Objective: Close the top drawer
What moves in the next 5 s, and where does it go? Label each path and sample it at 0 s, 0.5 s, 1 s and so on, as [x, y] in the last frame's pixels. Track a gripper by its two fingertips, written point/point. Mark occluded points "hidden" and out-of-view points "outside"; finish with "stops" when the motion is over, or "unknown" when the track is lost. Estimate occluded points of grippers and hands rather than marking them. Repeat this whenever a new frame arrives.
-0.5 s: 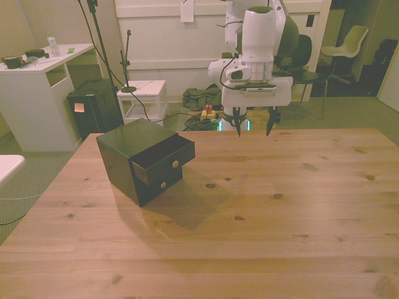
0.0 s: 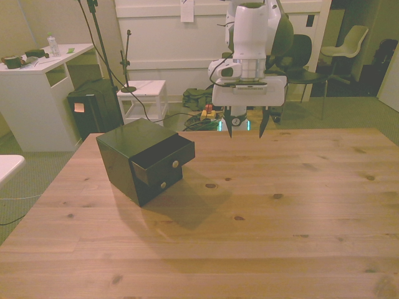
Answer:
gripper: [232, 134]/[259, 135] [223, 148]/[254, 152] [210, 153]/[243, 161] [195, 151]/[225, 163] [195, 154]/[219, 164] [198, 156]/[208, 160] [197, 156]/[197, 157] [191, 154]/[191, 154] [186, 153]/[186, 153] [186, 152]/[186, 152] [182, 152]/[182, 152]

